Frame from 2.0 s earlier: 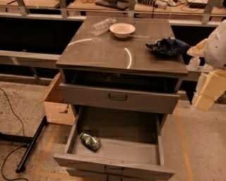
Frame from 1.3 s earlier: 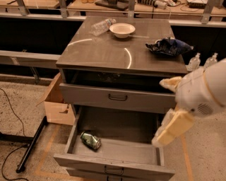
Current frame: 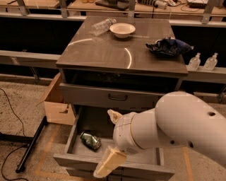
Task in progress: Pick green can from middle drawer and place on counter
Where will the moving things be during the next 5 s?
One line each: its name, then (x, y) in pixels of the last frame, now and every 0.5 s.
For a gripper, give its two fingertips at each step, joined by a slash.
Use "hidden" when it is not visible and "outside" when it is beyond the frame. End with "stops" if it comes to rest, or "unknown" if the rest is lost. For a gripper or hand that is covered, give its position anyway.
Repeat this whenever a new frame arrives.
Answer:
robot gripper with yellow fingers: (95, 175)/(108, 111) (101, 173)/(114, 119) (103, 162)/(118, 121) (103, 152)/(119, 119) (102, 152)/(118, 119) (95, 150)/(112, 118) (90, 150)/(106, 119) (87, 149)/(102, 120) (85, 150)/(100, 121) (85, 152)/(99, 123) (86, 148)/(97, 127)

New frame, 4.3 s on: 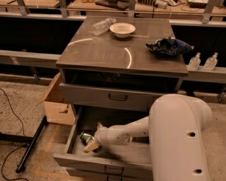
green can: (90, 141) (90, 140) (91, 139) (92, 133) (93, 127) (98, 118) (111, 105) (115, 85) (112, 64) (109, 48) (106, 44)
robot gripper with yellow fingers: (84, 151)/(99, 123) (85, 150)/(98, 126) (88, 144)/(95, 131) (89, 139)/(96, 125) (91, 134)/(97, 119) (97, 127)/(102, 111) (109, 113)/(114, 96) (114, 95)/(119, 76) (112, 74)/(117, 56) (109, 57)/(114, 40) (105, 53)/(112, 37)

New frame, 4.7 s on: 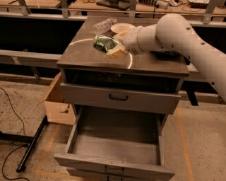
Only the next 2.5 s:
green can: (107, 45) (105, 44) (104, 44) (103, 44) (102, 45) (101, 45)
robot gripper with yellow fingers: (107, 54)/(113, 37) (104, 52)/(111, 37) (102, 52)/(110, 37) (101, 52)/(109, 38) (101, 57)/(115, 33) (110, 57)/(133, 25)

